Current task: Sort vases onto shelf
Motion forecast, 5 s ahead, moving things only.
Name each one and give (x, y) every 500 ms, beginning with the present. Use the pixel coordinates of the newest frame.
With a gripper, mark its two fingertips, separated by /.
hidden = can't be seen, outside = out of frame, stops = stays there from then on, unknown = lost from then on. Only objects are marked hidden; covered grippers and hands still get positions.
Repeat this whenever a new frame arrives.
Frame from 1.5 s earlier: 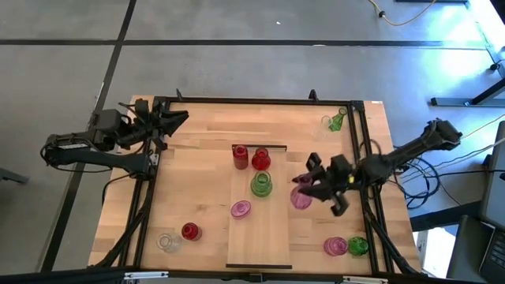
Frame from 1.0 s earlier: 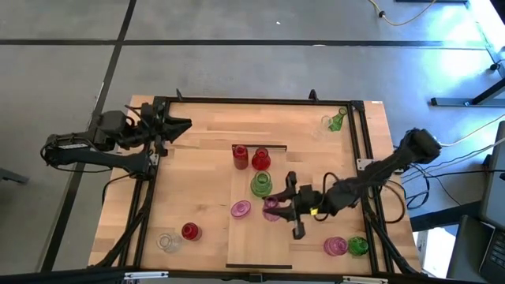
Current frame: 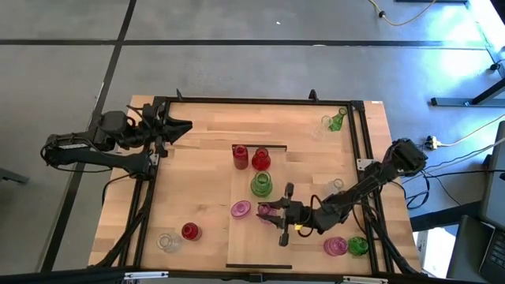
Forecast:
robot's right gripper: (257, 211)/(258, 206) (256, 211)/(258, 202) (256, 214)/(257, 205) (256, 213)/(257, 204) (256, 213)/(257, 203) (254, 213)/(258, 197) (253, 218)/(256, 201) (276, 215)/(279, 201) (280, 223)/(280, 218) (272, 220)/(273, 218) (283, 208)/(283, 207)

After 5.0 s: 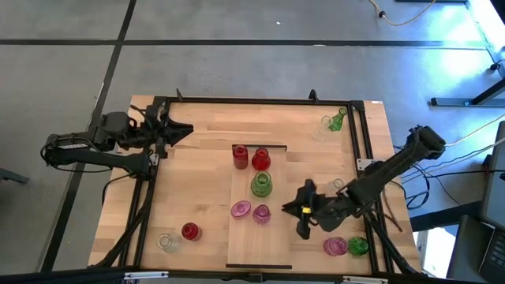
clear textured glass vase: (334, 188) hidden hidden (334, 188) (334, 188) hidden hidden hidden hidden (312, 190) (303, 215)
robot's left gripper: (195, 128)/(195, 130) (195, 131)/(196, 134) (194, 125)/(195, 127) (194, 123)/(195, 124) (194, 121)/(195, 123) (197, 127)/(198, 129) (198, 131)/(199, 133) (199, 133)/(199, 135) stops
robot's right gripper: (283, 208)/(283, 207) (303, 191)/(304, 189) (294, 184)/(295, 182) (292, 173)/(293, 171) (325, 175)/(338, 169) (336, 181)/(347, 179) (332, 185)/(343, 185) (332, 185)/(338, 185) (329, 186)/(330, 186) (319, 188)/(320, 188) (307, 213)/(307, 213)

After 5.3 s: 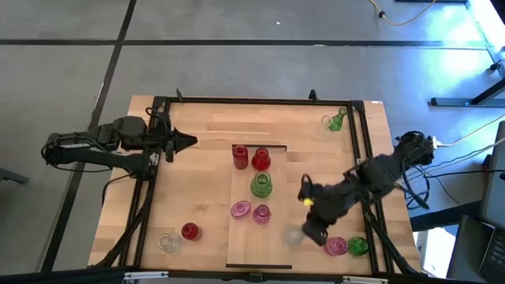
clear textured glass vase: (295, 234) (291, 246) (280, 246) (279, 246) hidden hidden hidden hidden (277, 248) stops
robot's right gripper: (304, 232)/(304, 232) (295, 241)/(295, 241) (289, 242)/(289, 242) (284, 245)/(284, 244) (280, 247)/(282, 243) (281, 248)/(284, 243) (282, 246)/(285, 242) (280, 242)/(283, 237) (285, 198)/(289, 194) (286, 129)/(291, 126) (296, 103)/(301, 100)

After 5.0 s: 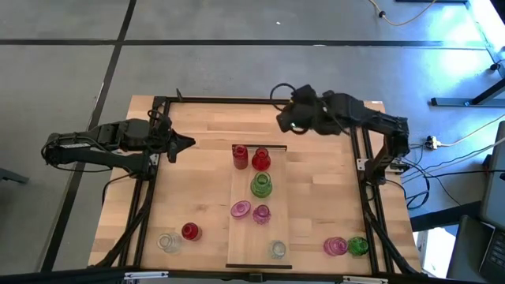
clear tapered glass vase: (322, 129) (322, 129) (322, 129) (322, 129) (322, 129) (322, 128) (322, 127) (317, 114) (301, 100) (272, 106) (249, 117)
robot's left gripper: (195, 141)/(196, 143) (195, 141)/(196, 143) (195, 137)/(196, 139) (195, 140)/(197, 142) (195, 140)/(196, 142) (195, 140)/(196, 142) (195, 140)/(196, 142) (195, 140)/(196, 142) (196, 139)/(197, 141) (196, 143)/(195, 146) (192, 148)/(186, 157)
robot's right gripper: (296, 103)/(301, 100) (322, 116)/(327, 115) (335, 122)/(339, 124) (331, 116)/(335, 119) (324, 120)/(328, 122) (322, 125)/(323, 125) (322, 124)/(323, 124) (326, 118)/(326, 118) (319, 98)/(319, 98) (284, 106)/(284, 106) (260, 115)/(260, 115)

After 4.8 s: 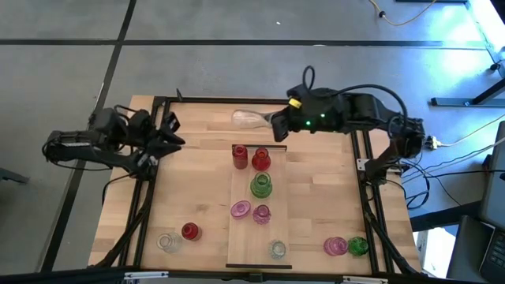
clear tapered glass vase: (252, 119) (245, 114) (239, 109) (222, 119) (219, 128) (219, 130) stops
robot's left gripper: (186, 144)/(183, 148) (208, 146)/(199, 165) (227, 124)/(230, 143) (228, 114)/(234, 131) (229, 118)/(233, 135) (233, 126)/(237, 143) (233, 128)/(235, 139) (232, 124)/(235, 139) (234, 127)/(236, 138) (232, 127)/(235, 138) (229, 126)/(232, 137)
robot's right gripper: (266, 116)/(267, 116) (257, 114)/(257, 114) (253, 109)/(253, 109) (236, 118)/(236, 118) (232, 124)/(232, 124) (231, 130)/(231, 130) (233, 130)/(233, 130) (231, 131)/(231, 131) (231, 132)/(231, 132) (229, 133)/(230, 132) (224, 134)/(230, 131)

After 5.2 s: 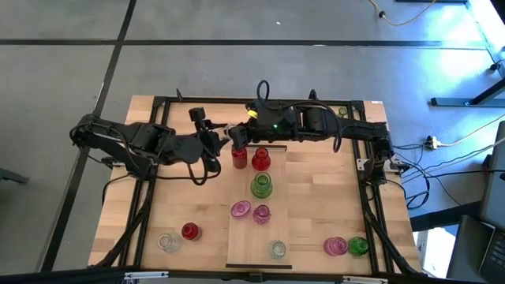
clear tapered glass vase: (219, 133) (216, 129) (195, 144) (190, 185) (209, 226) (245, 243) (259, 249) (258, 248) (260, 245) stops
robot's left gripper: (227, 126)/(230, 136) (218, 122)/(223, 133) (197, 122)/(201, 132) (194, 188)/(189, 202) (217, 217)/(214, 231) (262, 242)/(262, 256) (262, 242)/(264, 255) (262, 243)/(264, 257) (263, 239)/(266, 252) stops
robot's right gripper: (225, 133)/(231, 131) (234, 126)/(240, 123) (264, 112)/(270, 107) (279, 107)/(286, 103) (293, 124)/(300, 118) (332, 126)/(336, 119) (339, 126)/(342, 119) stops

